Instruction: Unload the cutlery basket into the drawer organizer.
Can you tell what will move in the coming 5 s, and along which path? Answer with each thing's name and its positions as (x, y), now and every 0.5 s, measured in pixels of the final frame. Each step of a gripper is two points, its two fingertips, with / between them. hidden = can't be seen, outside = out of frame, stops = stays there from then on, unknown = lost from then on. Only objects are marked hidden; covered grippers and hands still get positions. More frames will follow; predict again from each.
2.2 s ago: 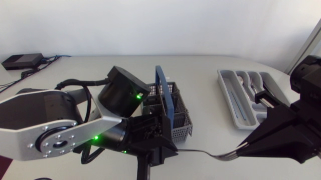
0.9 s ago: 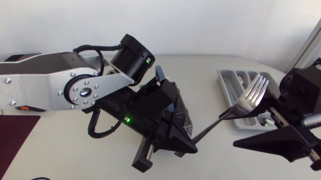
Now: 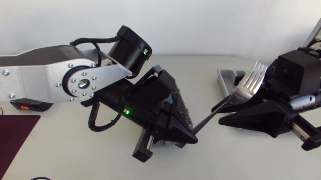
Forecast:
silver metal fork: (226, 104) (225, 105) (229, 107) (230, 94) (235, 84) (237, 82) (237, 83) (235, 90) (230, 100) (231, 86) (239, 66)
robot's left gripper: (197, 144)/(197, 144) (196, 141)/(196, 142) (201, 141)/(201, 141) (207, 126)/(207, 126) (216, 117)/(216, 117) (218, 120)/(218, 120) (216, 114)/(221, 125) (204, 93)/(217, 118) (190, 77)/(206, 105) (168, 77)/(183, 106) (147, 76)/(160, 103)
robot's right gripper: (218, 124)/(211, 113) (214, 113)/(209, 105) (213, 124)/(209, 115) (216, 122)/(212, 112) (216, 109)/(212, 101) (212, 104)/(211, 102) (212, 103)/(212, 103) (213, 107)/(213, 107) (216, 111)/(216, 111) (224, 94)/(224, 94) (238, 77)/(238, 77)

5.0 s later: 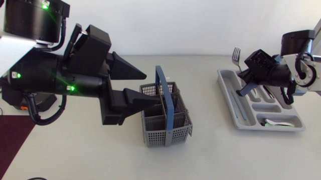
silver metal fork: (239, 66) (246, 64) hidden hidden hidden (263, 87) (264, 89) (264, 89) (264, 89) hidden hidden
robot's left gripper: (147, 76)/(160, 103) (139, 73)/(152, 101) (138, 74)/(152, 101) (142, 76)/(156, 105) (146, 80)/(160, 111) (147, 80)/(161, 112) (147, 80)/(161, 112) (146, 79)/(160, 110) (125, 70)/(143, 96) (118, 83)/(135, 104) (121, 75)/(132, 84)
robot's right gripper: (238, 77)/(238, 77) (247, 75)/(247, 75) (257, 81)/(257, 81) (271, 82)/(271, 82) (267, 86)/(267, 86) (264, 88)/(264, 88) (262, 91)/(265, 91) (259, 84)/(271, 83) (241, 78)/(255, 76) (219, 83)/(232, 79) (210, 101)/(218, 96)

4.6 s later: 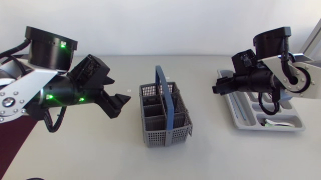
gray cutlery basket with blue handle: (166, 112) (166, 112) (166, 112) (166, 112) (165, 110) (160, 108) (159, 107) (159, 107) (157, 104) (155, 100) (155, 98)
robot's left gripper: (115, 81)/(132, 99) (126, 76)/(135, 84) (137, 76)/(142, 79) (144, 81)/(147, 83) (140, 89)/(142, 91) (128, 101)/(130, 104) (122, 94)/(124, 96) (123, 102)/(125, 104) (126, 104)/(128, 107) (125, 104)/(127, 106) (125, 101)/(127, 104)
robot's right gripper: (216, 85)/(228, 82) (209, 105)/(214, 101) (198, 129)/(198, 129) (184, 136)/(184, 136) (192, 123)/(192, 123) (193, 103)/(193, 103) (201, 108)/(201, 108) (194, 120)/(194, 120) (188, 108)/(188, 108) (185, 100)/(185, 100) (186, 97)/(186, 97)

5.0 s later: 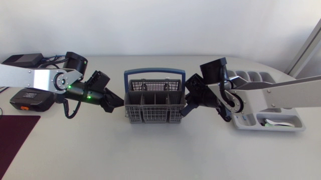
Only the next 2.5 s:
robot's left gripper: (125, 101)/(127, 104) (111, 85)/(114, 88) (85, 75)/(98, 83) (50, 64)/(75, 73) (43, 75)/(70, 83) (37, 88)/(66, 93)
robot's right gripper: (186, 97)/(186, 97) (202, 90)/(204, 88) (225, 85)/(235, 80) (245, 82)/(272, 73) (254, 95)/(286, 86) (254, 105)/(285, 101)

